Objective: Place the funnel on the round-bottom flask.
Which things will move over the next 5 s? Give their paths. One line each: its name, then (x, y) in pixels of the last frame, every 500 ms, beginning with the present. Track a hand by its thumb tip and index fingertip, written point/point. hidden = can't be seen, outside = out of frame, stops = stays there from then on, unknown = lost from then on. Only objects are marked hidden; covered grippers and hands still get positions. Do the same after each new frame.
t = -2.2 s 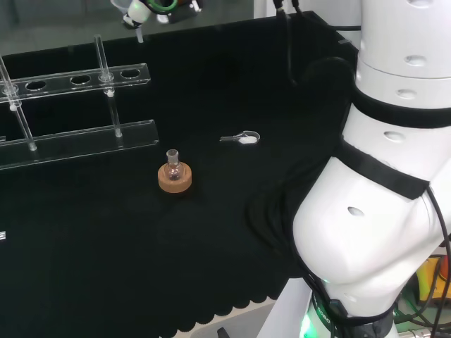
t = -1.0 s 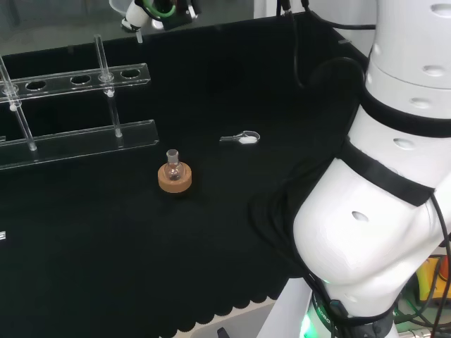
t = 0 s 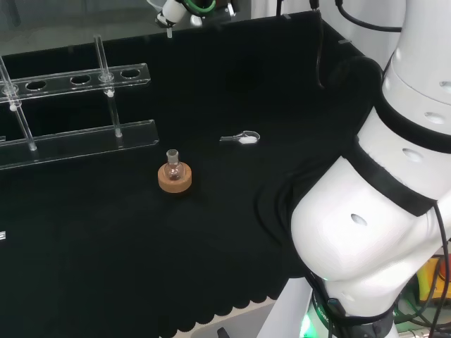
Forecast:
translucent plastic funnel: (164, 6) (162, 4) (145, 2) (163, 2) (169, 5) (170, 7) (172, 19) (174, 32) (176, 44) (173, 59) (167, 75)
five-fingered robot hand: (162, 23)/(172, 13) (160, 21)/(170, 11) (142, 19)/(153, 9) (161, 18)/(171, 9) (166, 21)/(177, 12) (168, 24)/(177, 14) (170, 36)/(179, 26) (172, 49)/(182, 39) (173, 61)/(184, 51) (169, 76)/(181, 66) (162, 91)/(175, 82)

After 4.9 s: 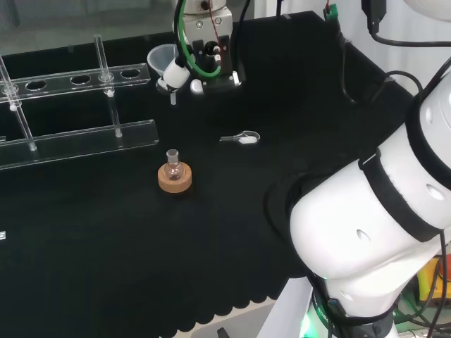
translucent plastic funnel: (168, 71) (167, 89) (169, 105) (173, 109) (176, 108) (177, 99) (173, 100) (168, 104) (165, 111) (166, 113) (170, 117)
five-fingered robot hand: (162, 88)/(175, 78) (160, 105)/(174, 95) (162, 121)/(176, 112) (163, 124)/(178, 114) (165, 122)/(179, 111) (165, 113)/(181, 104) (161, 113)/(178, 105) (155, 115)/(173, 107) (152, 122)/(170, 115) (152, 123)/(170, 117) (156, 128)/(174, 121)

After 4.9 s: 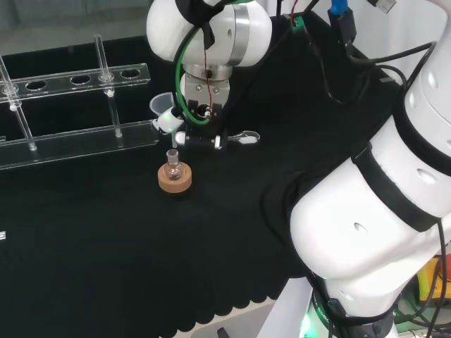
translucent plastic funnel: (170, 117) (171, 119) (171, 118) (171, 121) (168, 122) (167, 120) (169, 120) (170, 122) (170, 126) (171, 129) (171, 133)
five-fingered robot hand: (156, 127)/(174, 120) (156, 130)/(175, 123) (156, 130)/(175, 122) (157, 132)/(175, 125) (155, 133)/(173, 126) (154, 131)/(172, 124) (156, 131)/(173, 124) (157, 133)/(174, 126) (157, 136)/(175, 129) (157, 139)/(175, 133) (158, 143)/(176, 136)

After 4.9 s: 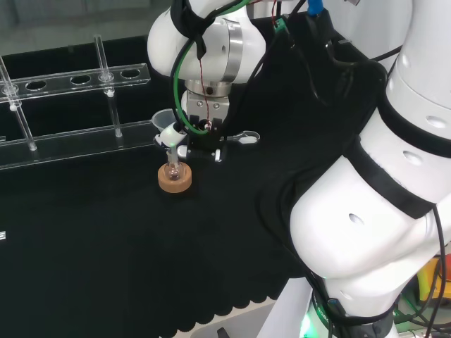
translucent plastic funnel: (171, 132) (171, 135) (172, 137) (172, 138) (173, 140) stops
five-fingered robot hand: (159, 142)/(176, 136) (158, 145)/(175, 139) (158, 146)/(176, 140) (158, 148)/(176, 141) (158, 149)/(177, 142) (157, 148)/(177, 143) (156, 148)/(176, 143) (154, 148)/(177, 143) (153, 147)/(178, 142) (149, 148)/(178, 142) (148, 146)/(179, 138)

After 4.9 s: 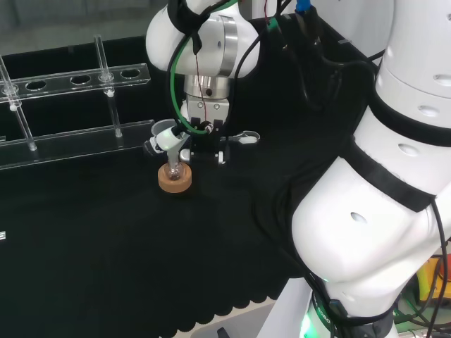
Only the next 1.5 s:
five-fingered robot hand: (149, 149)/(178, 140) (147, 137)/(180, 131) (141, 114)/(179, 113) (136, 92)/(179, 96)

